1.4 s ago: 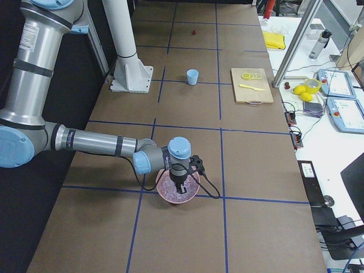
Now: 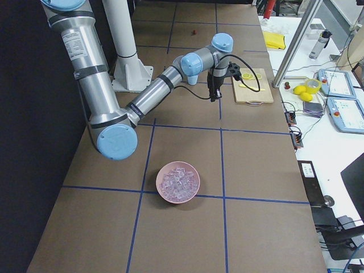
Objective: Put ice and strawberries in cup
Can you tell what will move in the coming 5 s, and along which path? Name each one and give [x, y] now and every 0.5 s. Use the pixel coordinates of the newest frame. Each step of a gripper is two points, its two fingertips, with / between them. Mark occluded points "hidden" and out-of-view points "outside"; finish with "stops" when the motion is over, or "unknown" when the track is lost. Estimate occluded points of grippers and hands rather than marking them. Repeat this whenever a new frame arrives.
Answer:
clear ice cube: [216, 100] [209, 85] [202, 71] [198, 70] [195, 71] [193, 72] hidden hidden hidden hidden hidden
right gripper: [213, 101]/[220, 98] [207, 87]/[212, 84] [200, 73]/[204, 70] [197, 70]/[200, 68] [194, 72]/[197, 69] [194, 73]/[196, 70] [200, 72]/[202, 70] [207, 73]/[208, 70] [214, 84]/[217, 81] [222, 96]/[226, 93] [229, 108]/[234, 105]

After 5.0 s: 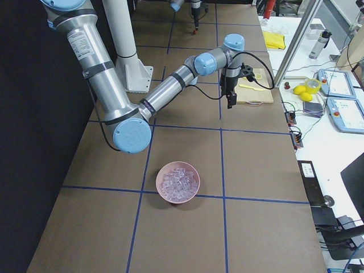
left gripper: [196, 30]/[197, 28] [196, 32]/[197, 30] [196, 33]/[197, 32] [196, 34]/[197, 32] [196, 35]/[197, 33] [195, 34]/[196, 32] [194, 33]/[196, 31] [194, 32]/[195, 30] [194, 34]/[196, 32] [196, 36]/[198, 34] [197, 39]/[199, 37]
right gripper: [229, 108]/[234, 105] [230, 111]/[236, 108] [230, 113]/[236, 109] [230, 113]/[236, 109] [230, 113]/[236, 109] [230, 112]/[236, 109] [230, 112]/[236, 109] [230, 112]/[236, 109] [232, 132]/[238, 129] [235, 157]/[241, 155] [238, 182]/[243, 180]

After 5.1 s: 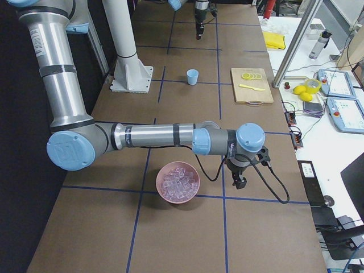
red strawberry: [198, 38] [196, 49] [195, 59] [195, 64] [195, 68] [195, 71] hidden hidden hidden hidden hidden
left gripper: [197, 39]/[200, 38] [195, 50]/[198, 48] [193, 61]/[196, 59] [194, 65]/[196, 63] [194, 69]/[196, 67] [196, 70]/[197, 69] [201, 63]/[203, 62] [206, 57]/[208, 55] outside outside outside
right gripper: [238, 189]/[244, 187] [230, 197]/[235, 195] [222, 205]/[227, 204] [222, 205]/[227, 204] [221, 205]/[227, 204] [221, 205]/[226, 204] [222, 205]/[227, 204] [222, 205]/[227, 204] [219, 204]/[224, 204] [215, 204]/[220, 204] [211, 204]/[216, 204]

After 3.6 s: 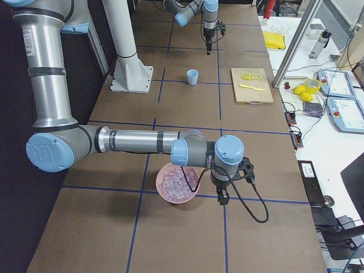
right gripper: [222, 205]/[227, 204] [218, 204]/[223, 204] [214, 204]/[219, 204] [211, 204]/[215, 204] stops

